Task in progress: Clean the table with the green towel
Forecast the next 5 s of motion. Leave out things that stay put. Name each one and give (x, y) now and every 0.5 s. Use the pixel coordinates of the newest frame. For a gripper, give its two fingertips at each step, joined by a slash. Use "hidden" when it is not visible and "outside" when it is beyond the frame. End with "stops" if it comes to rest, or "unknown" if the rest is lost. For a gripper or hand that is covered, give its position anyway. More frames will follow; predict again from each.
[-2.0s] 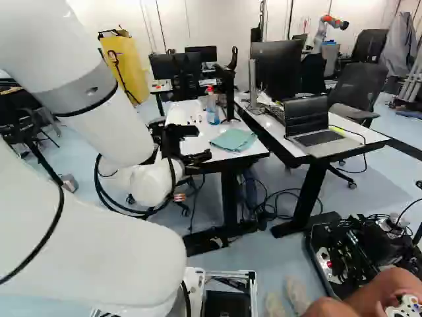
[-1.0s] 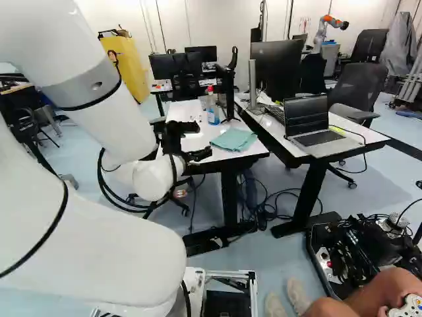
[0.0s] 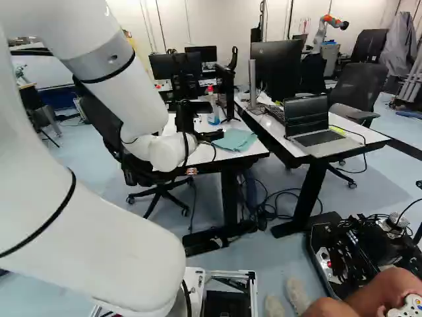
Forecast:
robot's right gripper: (194, 131)/(222, 132) (204, 131)/(230, 133) (212, 132)/(238, 134) (218, 133)/(243, 135) (223, 133)/(247, 136) (226, 133)/(249, 135) stops

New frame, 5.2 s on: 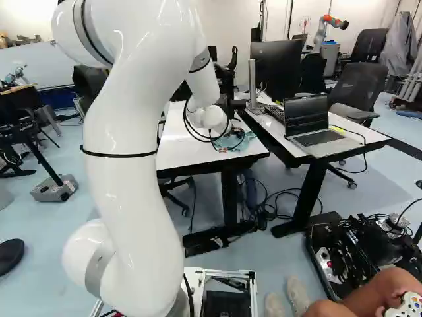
green towel: (233, 140) (233, 139) (230, 138) (228, 136) (223, 133) (219, 130) (214, 128) (207, 127) (199, 126) (194, 126) (194, 128)
robot's right gripper: (229, 136)/(244, 138) (236, 137)/(237, 137) (236, 135)/(237, 136) (232, 129)/(233, 129) (225, 125)/(225, 125) (224, 119)/(225, 119) (218, 117)/(219, 117) (209, 117)/(210, 117) (201, 117)/(202, 117) (196, 117)/(197, 117) (195, 117)/(196, 117)

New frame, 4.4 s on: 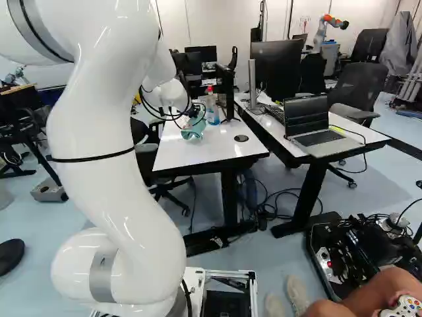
green towel: (194, 126) (194, 128) (193, 130) (193, 131) (194, 134) stops
robot's right gripper: (197, 117)/(198, 117) (195, 117)/(196, 117) (195, 117)/(196, 117) (196, 122)/(197, 121) (196, 125)/(197, 125) (196, 127)/(197, 127) (196, 131)/(197, 131) (196, 134)/(197, 134) (196, 136)/(197, 136) (196, 136)/(197, 136) (193, 134)/(194, 134)

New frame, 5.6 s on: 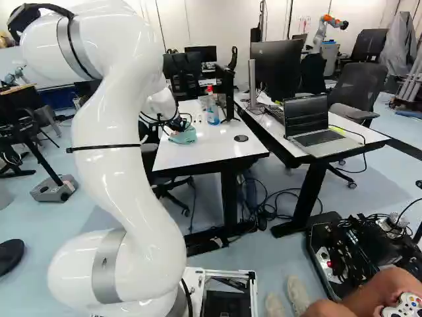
green towel: (183, 135) (180, 137) (183, 140) (190, 139) (193, 136) (191, 133) (185, 132) (181, 134) (183, 137) (187, 137) (190, 136)
robot's right gripper: (184, 134)/(185, 134) (179, 137)/(180, 137) (184, 139)/(185, 139) (193, 138)/(194, 138) (195, 134)/(196, 134) (191, 131)/(192, 131) (184, 130)/(185, 130) (179, 133)/(179, 133) (182, 136)/(183, 136) (190, 136)/(191, 136) (194, 135)/(195, 135)

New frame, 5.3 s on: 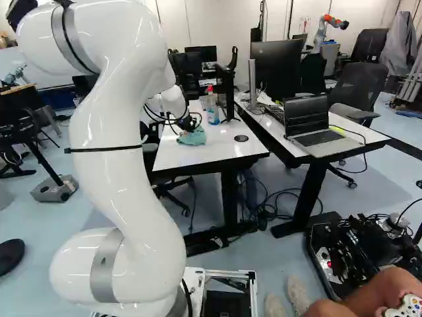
green towel: (192, 136) (187, 139) (179, 147) (176, 149) (178, 148) (182, 146) (191, 144) (200, 142) (209, 142) (218, 142) (227, 141)
robot's right gripper: (193, 133)/(194, 133) (189, 135)/(190, 135) (182, 140)/(183, 140) (180, 140)/(181, 140) (180, 139)/(181, 139) (185, 136)/(186, 136) (195, 134)/(196, 134) (205, 133)/(206, 133) (214, 132)/(215, 132) (224, 132)/(225, 132) (233, 132)/(234, 132)

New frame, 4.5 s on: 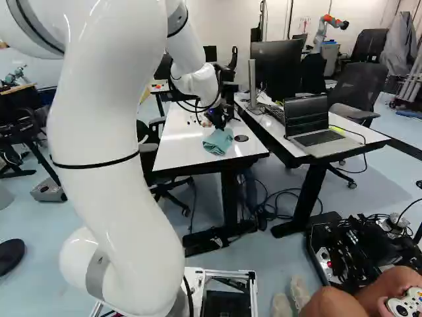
green towel: (218, 142) (227, 141) (236, 141) (241, 141) stops
robot's right gripper: (224, 132)/(225, 132) (233, 132)/(234, 132) (243, 132)/(244, 133) (247, 132)/(248, 133) (239, 129)/(257, 134) (236, 128)/(260, 133) (234, 128)/(259, 133) (230, 129)/(255, 134) (223, 131)/(248, 135) (212, 134)/(237, 138) (199, 140)/(226, 142)

